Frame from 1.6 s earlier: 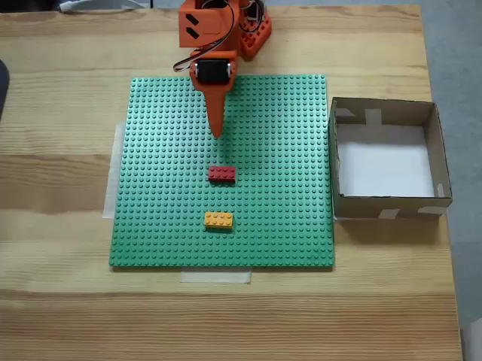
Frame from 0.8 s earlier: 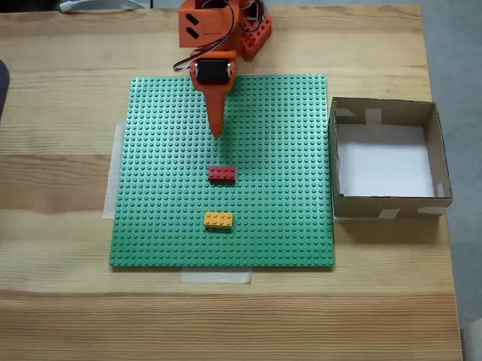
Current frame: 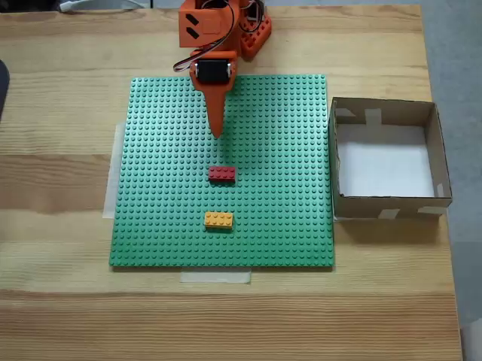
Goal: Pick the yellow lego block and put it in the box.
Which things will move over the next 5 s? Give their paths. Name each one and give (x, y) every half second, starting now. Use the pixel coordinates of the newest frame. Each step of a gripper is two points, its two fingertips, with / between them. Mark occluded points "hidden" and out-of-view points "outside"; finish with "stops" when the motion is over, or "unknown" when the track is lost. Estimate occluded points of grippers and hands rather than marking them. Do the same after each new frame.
orange gripper: (217, 137)/(217, 134) (217, 137)/(217, 134) (217, 137)/(217, 134) (217, 136)/(217, 133) (219, 132)/(219, 129) (220, 128)/(220, 125) (219, 126)/(219, 123) (217, 151)/(217, 147) (220, 185)/(220, 176) (222, 216)/(221, 199) (217, 232)/(218, 209)

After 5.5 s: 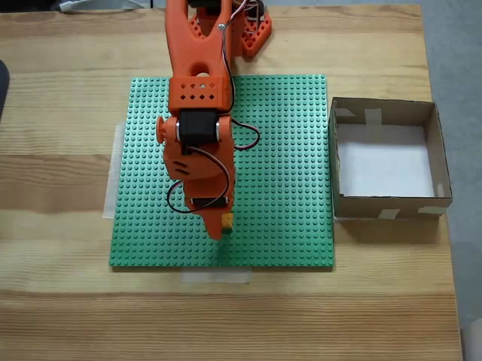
yellow lego block: (218, 220) (218, 220) (218, 218) (217, 216) (219, 205) (234, 180) (293, 144) (376, 112) (396, 119) (401, 154) (397, 162)
orange gripper: (217, 239)/(218, 211) (215, 242)/(217, 212) (215, 235)/(216, 211) (214, 228)/(215, 210) (216, 215)/(217, 200) (232, 188)/(231, 173) (296, 150)/(289, 138) (383, 117)/(370, 109) (405, 124)/(391, 116) (409, 161)/(395, 151) (404, 170)/(390, 159)

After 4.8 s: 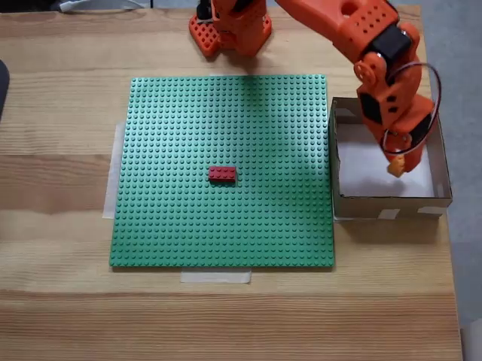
orange gripper: (407, 171)/(393, 161) (400, 168)/(386, 157) (399, 171)/(382, 159) (391, 161)/(378, 151) (380, 141)/(374, 137) (335, 136)/(333, 133) (251, 144)/(250, 141) (217, 140)/(217, 137) stops

